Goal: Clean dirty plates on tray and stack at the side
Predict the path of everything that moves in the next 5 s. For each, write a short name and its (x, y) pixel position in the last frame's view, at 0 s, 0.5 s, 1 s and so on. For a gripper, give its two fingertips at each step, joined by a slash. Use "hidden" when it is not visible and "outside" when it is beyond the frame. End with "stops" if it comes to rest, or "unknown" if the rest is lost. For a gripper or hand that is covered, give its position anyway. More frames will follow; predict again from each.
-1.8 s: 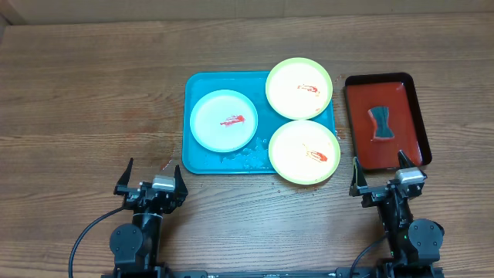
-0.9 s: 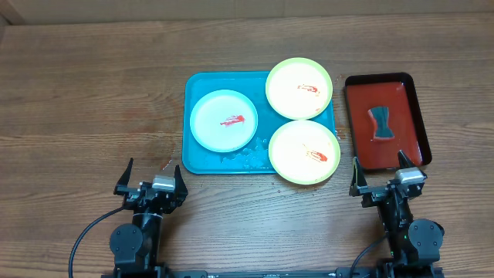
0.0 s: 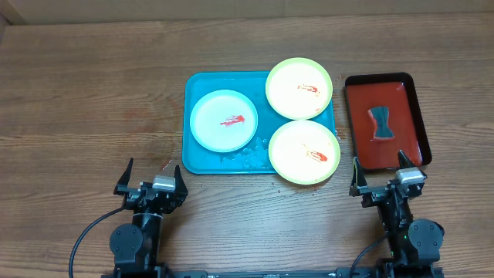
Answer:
robot's left gripper: (133, 160)/(175, 167) (141, 159)/(183, 168) (150, 147)/(192, 163) (166, 107)/(204, 122) (188, 114)/(213, 114) (179, 131)/(197, 124) (179, 129)/(197, 122) (186, 125)/(201, 121) (191, 129)/(199, 127) (196, 123)/(196, 123) (196, 124)/(196, 124)
robot's right gripper: (352, 161)/(395, 155) (349, 162)/(392, 153) (352, 159)/(398, 148) (352, 126)/(395, 122) (337, 119)/(369, 117) (339, 118)/(368, 117) (339, 118)/(368, 117) (339, 119)/(368, 118) (339, 119)/(368, 118) (351, 116)/(378, 121) (383, 116)/(409, 123)

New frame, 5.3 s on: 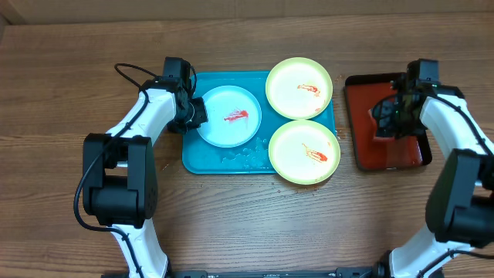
red and dark green sponge: (381, 123) (381, 126) (383, 120) (387, 104) (377, 101) (329, 97) (249, 101) (249, 108) (222, 124) (241, 111) (226, 121)
robot's right gripper: (379, 128)/(394, 130) (380, 131)/(381, 131) (386, 115)/(387, 115) (387, 109)/(387, 109) (386, 109)/(387, 109) (299, 95)/(299, 95) (251, 103)/(251, 103) (251, 114)/(251, 114) (217, 129)/(217, 129) (249, 117)/(249, 117) (217, 118)/(217, 118)

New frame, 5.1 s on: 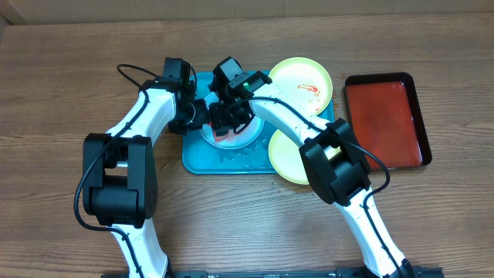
red and dark green sponge: (221, 124) (249, 114) (224, 120) (235, 116) (232, 120) (227, 131) (229, 133) (232, 135) (253, 114) (251, 114) (301, 82)
robot's right gripper: (216, 128)/(216, 128) (251, 112)/(251, 112) (216, 122)/(216, 122) (248, 123)/(248, 123) (225, 118)/(225, 118) (250, 129)/(250, 129) (238, 109)/(238, 109) (233, 138)/(233, 138) (260, 112)/(260, 112) (255, 115)/(255, 115) (311, 79)/(311, 79)

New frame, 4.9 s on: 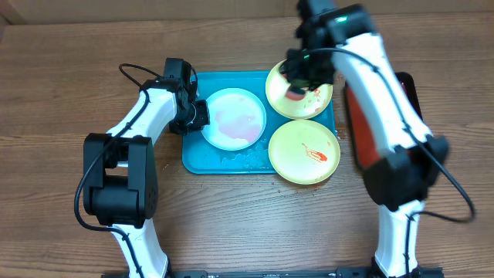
light blue plate: (233, 119) (215, 111) (197, 95) (190, 73) (203, 77) (219, 92) (191, 112) (133, 119) (133, 125) stops
red and dark green sponge: (294, 83) (321, 78) (340, 73) (340, 69) (340, 68) (340, 68) (340, 68) (340, 67) (340, 67) (344, 68) (347, 69)
robot's left gripper: (201, 127)/(201, 127) (173, 107)/(173, 107) (169, 88)/(169, 88) (174, 75)/(174, 75) (182, 76)/(182, 76) (210, 97)/(211, 97) (146, 110)/(146, 110) (101, 142)/(101, 142) (97, 162)/(120, 139) (164, 97)/(198, 86) (252, 142)/(278, 143)
robot's right gripper: (296, 86)/(296, 86) (334, 77)/(335, 77) (341, 78)/(341, 78) (341, 72)/(341, 72) (340, 70)/(340, 70) (341, 73)/(341, 73) (341, 71)/(341, 71) (340, 71)/(341, 71) (341, 72)/(341, 72) (346, 73)/(346, 73) (347, 73)/(347, 73)

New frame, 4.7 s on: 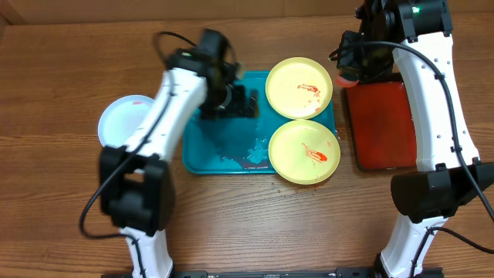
yellow plate: (304, 152) (304, 152) (302, 153) (270, 140) (248, 131) (244, 130) (239, 129) (235, 129) stops
red and dark green sponge: (347, 69) (347, 69) (347, 69) (333, 73) (289, 95) (257, 118) (253, 121) (239, 134) (241, 123) (239, 132) (244, 126)
robot's left gripper: (221, 114)/(255, 112) (261, 151)/(278, 152) (270, 151)/(270, 151) (237, 142)/(238, 142) (217, 138)/(217, 138) (209, 136)/(209, 136) (208, 135)/(208, 135) (203, 135)/(203, 135) stops
robot's right gripper: (346, 73)/(346, 73) (347, 74)/(348, 74) (347, 74)/(348, 74) (338, 74)/(338, 74) (272, 97)/(272, 97) (258, 122)/(258, 122) (256, 125)/(256, 125) (231, 137)/(231, 137) (260, 124)/(260, 124) (228, 141)/(228, 141) (262, 126)/(262, 126)

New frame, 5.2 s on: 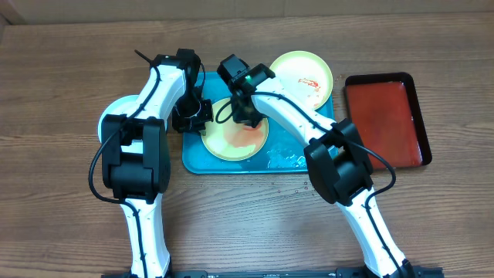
yellow plate: (235, 129) (235, 128) (235, 128) (235, 127) (235, 127) (235, 127) (235, 127) (235, 127) (235, 127) (232, 123) (222, 114)
red and dark green sponge: (249, 115) (251, 129) (245, 124) (238, 127) (251, 129) (238, 121) (250, 126) (251, 126) (239, 125) (267, 122) (329, 73)
robot's left gripper: (203, 135)/(203, 135) (203, 135)/(203, 135) (204, 135)/(204, 135) (204, 135)/(204, 135) (204, 135)/(204, 135) (204, 135)/(204, 135) (204, 135)/(204, 135) (204, 135)/(204, 135) (204, 134)/(204, 134) (204, 135)/(204, 135) (195, 113)/(195, 113)
robot's right gripper: (252, 118)/(252, 118) (242, 139)/(242, 139) (261, 120)/(261, 120) (233, 135)/(233, 135) (259, 123)/(259, 123) (235, 133)/(235, 133) (259, 145)/(259, 145) (261, 123)/(261, 123) (237, 134)/(237, 134) (257, 126)/(257, 126) (342, 63)/(342, 63)

